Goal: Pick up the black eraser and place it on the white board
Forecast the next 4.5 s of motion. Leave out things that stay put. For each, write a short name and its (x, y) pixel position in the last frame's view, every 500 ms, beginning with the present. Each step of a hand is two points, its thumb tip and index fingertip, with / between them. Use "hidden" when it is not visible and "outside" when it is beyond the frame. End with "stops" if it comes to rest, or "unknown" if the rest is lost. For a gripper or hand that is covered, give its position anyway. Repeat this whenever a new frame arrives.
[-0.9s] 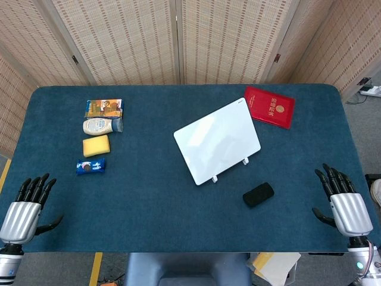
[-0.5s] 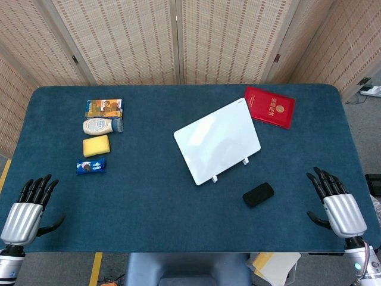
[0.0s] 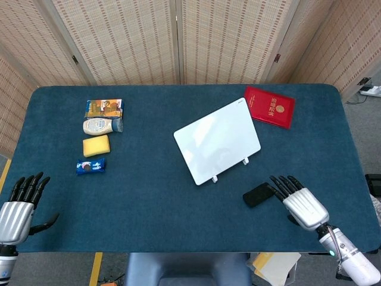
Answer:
black eraser: (258, 195) (258, 195) (258, 195) (260, 195) (263, 171) (242, 154) (232, 147) stops
left robot hand: (59, 214)/(49, 178) (60, 212)/(50, 176) (58, 211)/(48, 175) (57, 211)/(47, 175) (57, 212)/(48, 175) (59, 212)/(51, 176) (61, 214)/(55, 177) (60, 213)/(56, 177) (60, 213)/(56, 177) (61, 215)/(58, 179)
right robot hand: (289, 216)/(267, 186) (272, 208)/(254, 186) (266, 206)/(249, 185) (263, 206)/(249, 187) (264, 181)/(255, 162) (244, 163)/(237, 145) (234, 158)/(226, 139) (232, 157)/(221, 134) (237, 157)/(225, 129) (282, 184)/(274, 150)

